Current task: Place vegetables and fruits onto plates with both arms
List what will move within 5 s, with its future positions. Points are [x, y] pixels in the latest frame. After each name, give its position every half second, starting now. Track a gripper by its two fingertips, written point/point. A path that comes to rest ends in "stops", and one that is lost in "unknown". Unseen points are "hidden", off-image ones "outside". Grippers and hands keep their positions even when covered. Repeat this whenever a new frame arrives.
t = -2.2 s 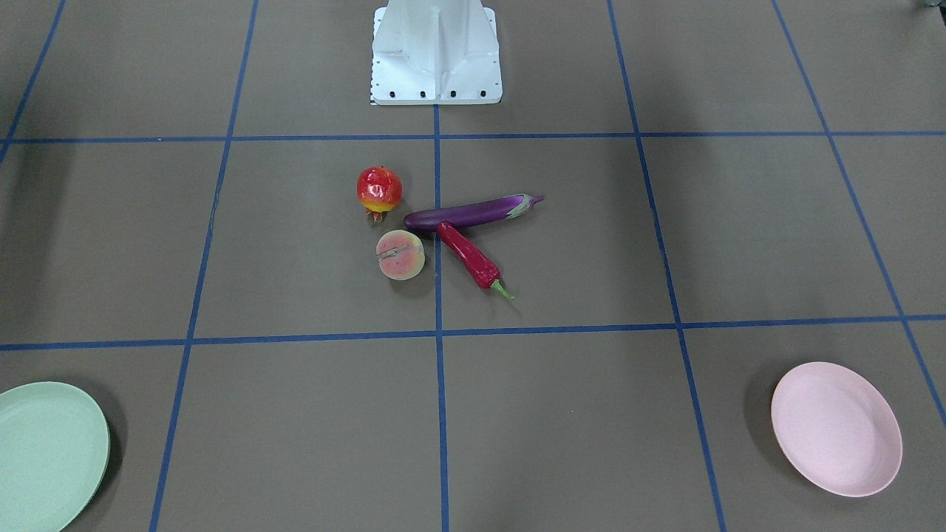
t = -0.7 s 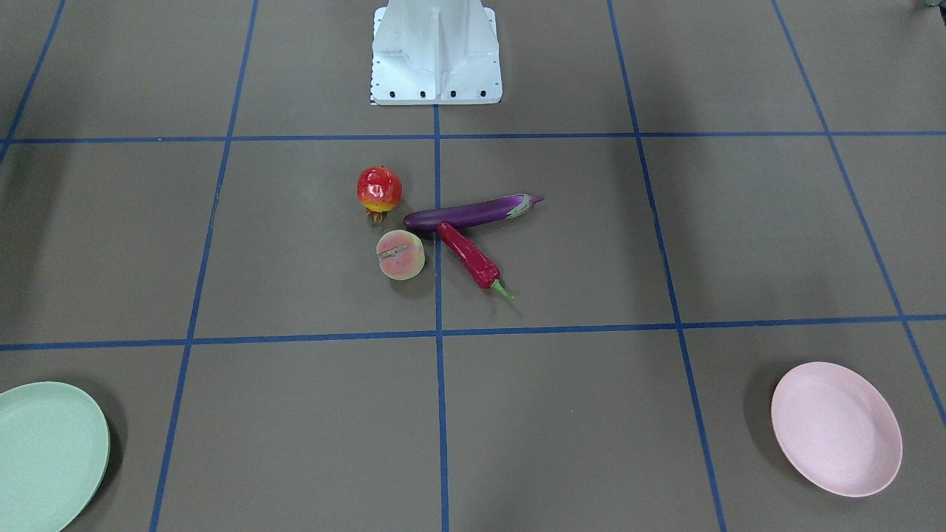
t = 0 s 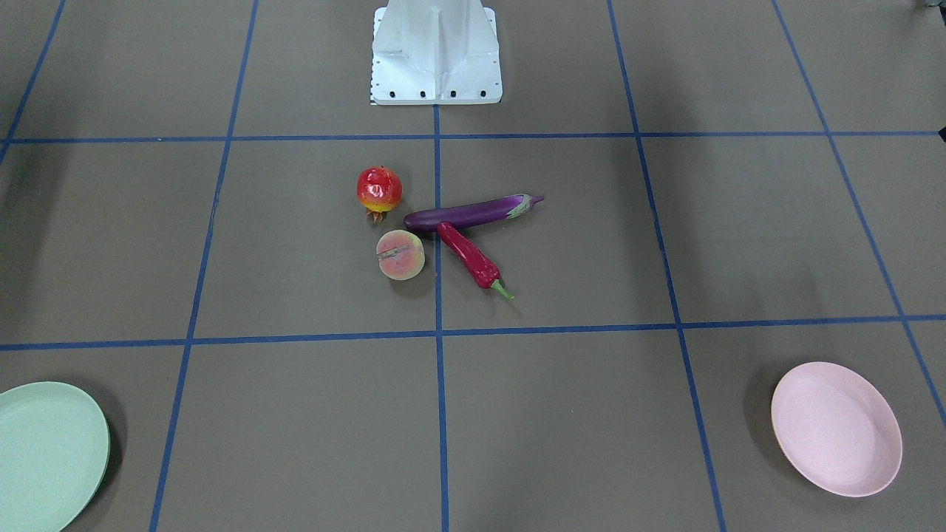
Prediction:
robot's left gripper: outside/[934, 138] [876, 143]/[841, 142] [754, 165]/[717, 172] [628, 171]/[597, 193] [550, 164]/[530, 197] [523, 174]/[509, 211] [509, 177]/[498, 214] [499, 185]/[489, 221] [503, 195]/[494, 229] [507, 200]/[499, 235] [505, 208]/[500, 233]
robot's right gripper: outside outside [68, 227]/[18, 239] [197, 238]/[150, 241] [313, 233]/[266, 228] [363, 248]/[314, 240] [371, 255]/[321, 247] stops

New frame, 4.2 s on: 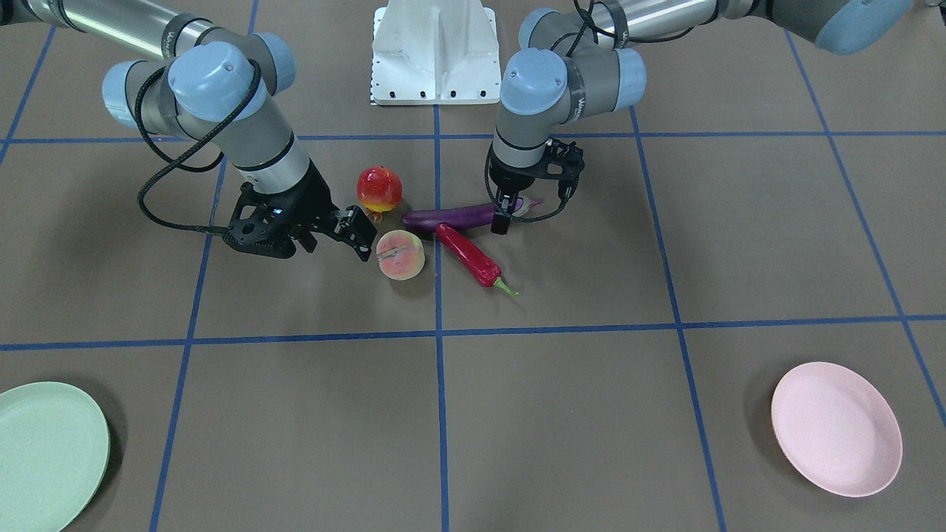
purple eggplant: [467, 216] [470, 208] [472, 201] [494, 202] [522, 213] [547, 228] [572, 243] [632, 274] [695, 307] [762, 350] [830, 394]
pink-yellow peach: [401, 254] [401, 254] [401, 254] [401, 254] [401, 254] [401, 254] [401, 254] [397, 264] [394, 274] [303, 325] [204, 380]
robot's left gripper: [506, 198]/[497, 233] [507, 203]/[500, 236] [502, 211]/[497, 226] [518, 207]/[512, 223] [574, 238]/[565, 254] [599, 255]/[590, 270] [604, 258]/[595, 273] [628, 271]/[618, 285] [710, 321]/[695, 333] [813, 377]/[793, 383] [864, 421]/[843, 426]
robot's right gripper: [367, 258]/[317, 250] [366, 259]/[317, 250] [372, 256]/[322, 248] [391, 243]/[343, 235] [402, 238]/[357, 227] [418, 252]/[373, 239] [420, 260]/[377, 246] [422, 257]/[383, 245] [420, 271]/[381, 259] [352, 329]/[311, 313] [247, 378]/[201, 362]

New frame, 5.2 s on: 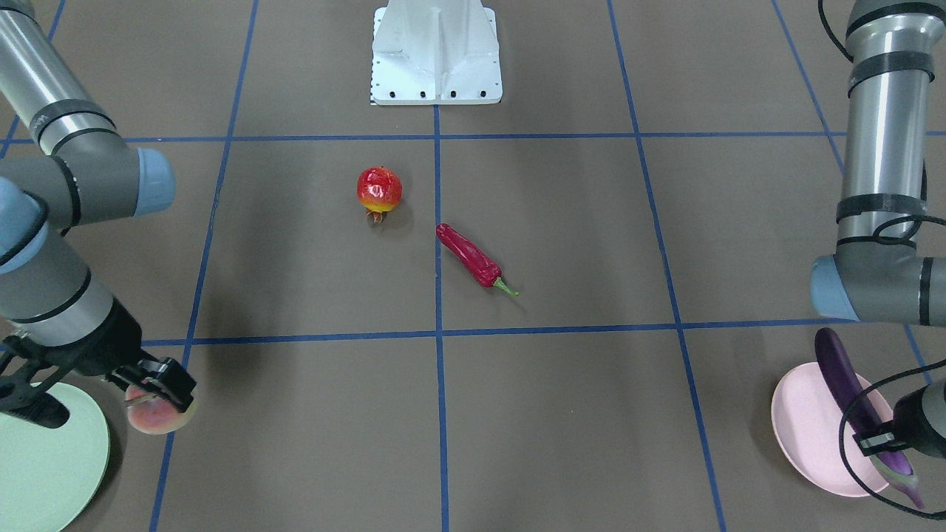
purple eggplant: [862, 414] [853, 424] [844, 434] [838, 440] stops
red chili pepper: [473, 259] [473, 259] [473, 259] [473, 259] [473, 259] [473, 259] [473, 259] [473, 259] [473, 259] [473, 259] [497, 275]
pink-yellow peach: [158, 405] [101, 418] [43, 430] [4, 438] stops
robot's left gripper: [883, 440]/[861, 445] [903, 461]/[881, 467] [924, 463]/[863, 479] [883, 479]/[824, 506] [724, 384]/[681, 423] [569, 289]/[539, 329] [501, 245]/[474, 282] [479, 235]/[452, 271] [472, 237]/[450, 266] [464, 247]/[455, 258] [475, 257]/[465, 268]
robot's right gripper: [191, 404]/[143, 388] [101, 426]/[48, 414] [52, 432]/outside [26, 443]/outside [24, 446]/outside [51, 430]/outside [165, 357]/[110, 345] [229, 303]/[180, 291] [253, 279]/[205, 269] [319, 237]/[273, 229] [390, 201]/[345, 194]

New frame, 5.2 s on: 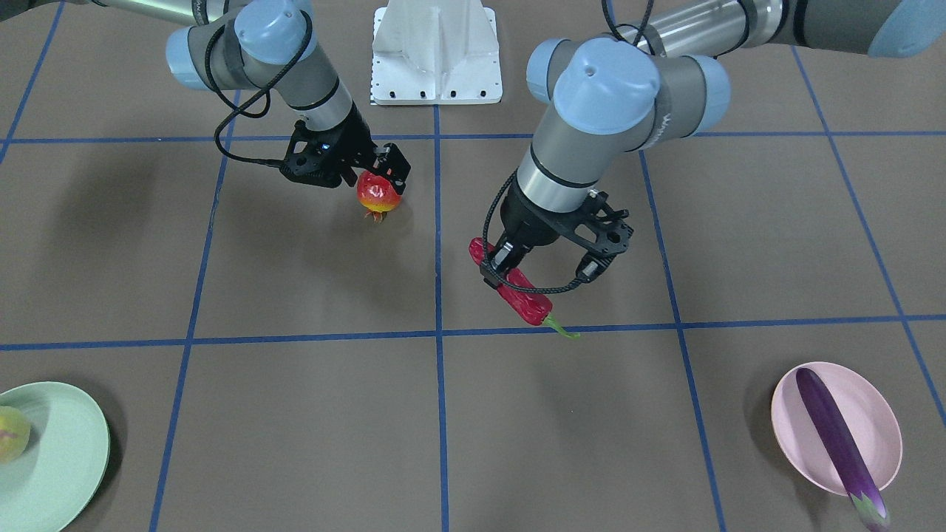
red chili pepper: [516, 288] [553, 309] [595, 337] [647, 372] [718, 413] [763, 428] [806, 434] [849, 440] [892, 446] [882, 438] [871, 431]
red pomegranate: [380, 191] [380, 191] [380, 191] [380, 191] [381, 192] [380, 199] [325, 255] [266, 314] [207, 373] [124, 416] [56, 451]
robot's left gripper: [501, 273]/[490, 284] [539, 293]/[528, 305] [580, 321]/[569, 333] [654, 367]/[642, 380] [698, 390]/[686, 403] [740, 402]/[727, 413] [852, 439]/[836, 448] [869, 443]/[854, 452] [886, 431]/[870, 438] [897, 418]/[862, 434] [897, 425]/[844, 450]
robot's right gripper: [403, 191]/[358, 184] [402, 187]/[357, 179] [406, 185]/[361, 177] [405, 187]/[360, 179] [404, 190]/[366, 183] [402, 196]/[365, 189] [343, 255]/[303, 244] [280, 319]/[240, 302] [236, 372]/[194, 352] [167, 416]/[123, 395] [79, 453]/[31, 435]

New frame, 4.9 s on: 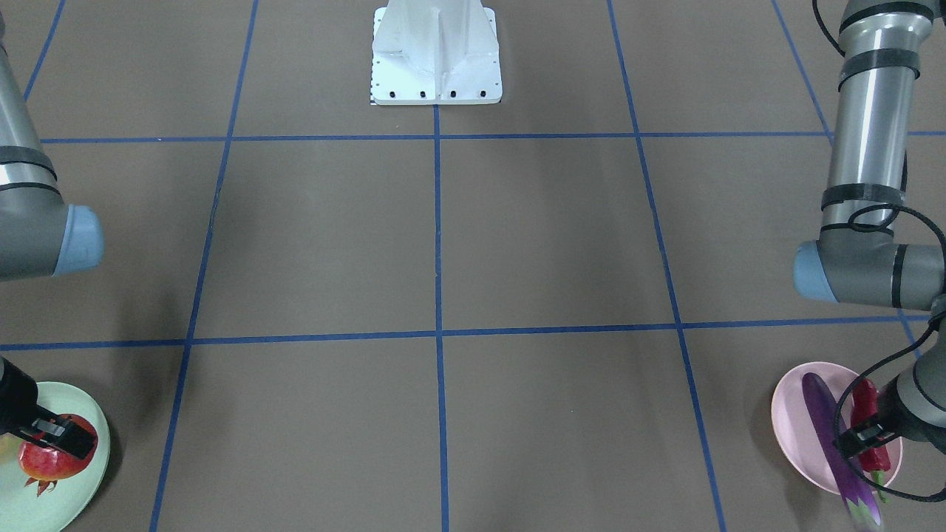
purple eggplant: [837, 446] [843, 447] [850, 448] stops
red pomegranate: [58, 449] [52, 457] [46, 465] [40, 473] stops
robot's left gripper: [899, 424]/[846, 448] [893, 427]/[840, 453] [868, 429]/[815, 455] [834, 367]/[783, 384] [924, 295]/[868, 297] outside/[929, 224] outside outside outside outside/[945, 160] outside/[938, 157]
robot's right gripper: [90, 450]/[42, 430] [69, 466]/[19, 447] [63, 469]/[1, 451] [15, 443]/outside outside outside outside outside outside outside outside

